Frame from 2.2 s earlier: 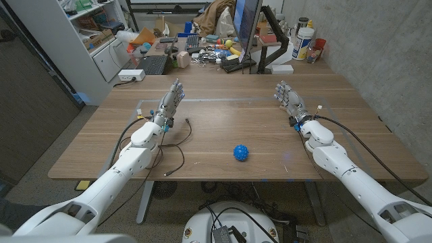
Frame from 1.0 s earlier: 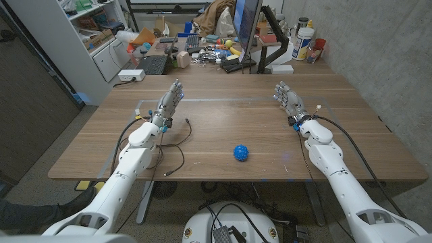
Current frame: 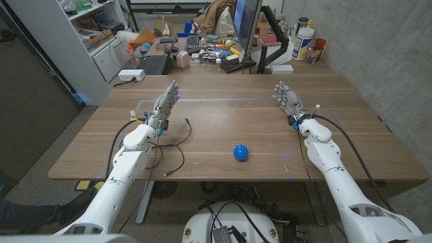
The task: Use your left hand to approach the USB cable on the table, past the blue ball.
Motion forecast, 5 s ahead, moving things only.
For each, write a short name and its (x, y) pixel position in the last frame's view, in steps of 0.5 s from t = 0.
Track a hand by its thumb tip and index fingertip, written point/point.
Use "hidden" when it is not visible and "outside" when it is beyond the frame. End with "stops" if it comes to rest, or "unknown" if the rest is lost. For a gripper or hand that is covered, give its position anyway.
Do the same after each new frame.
left robot hand: (176, 85)/(174, 81) (174, 86)/(172, 82) (172, 86)/(170, 82) (170, 87)/(168, 83) (167, 87)/(165, 83) stops

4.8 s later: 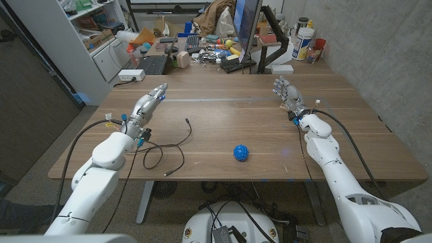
left robot hand: (167, 86)/(165, 84) (165, 87)/(162, 85) (163, 89)/(159, 87) (161, 90)/(157, 88) (162, 93)/(157, 90) (162, 96)/(157, 92) (165, 99)/(158, 94) (167, 102)/(159, 96) (168, 105)/(160, 98) (169, 109)/(161, 100) (171, 112)/(162, 103)

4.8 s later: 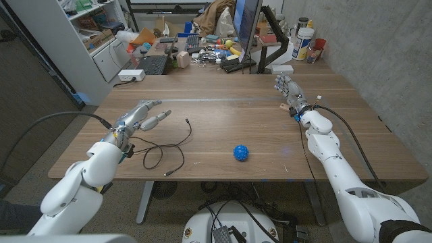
left robot hand: (170, 111)/(161, 102) (171, 114)/(163, 104) (172, 117)/(163, 107) (172, 120)/(164, 110) (172, 122)/(164, 113) (173, 125)/(164, 116) (172, 127)/(164, 119) (171, 129)/(163, 120) (171, 131)/(163, 122) stops

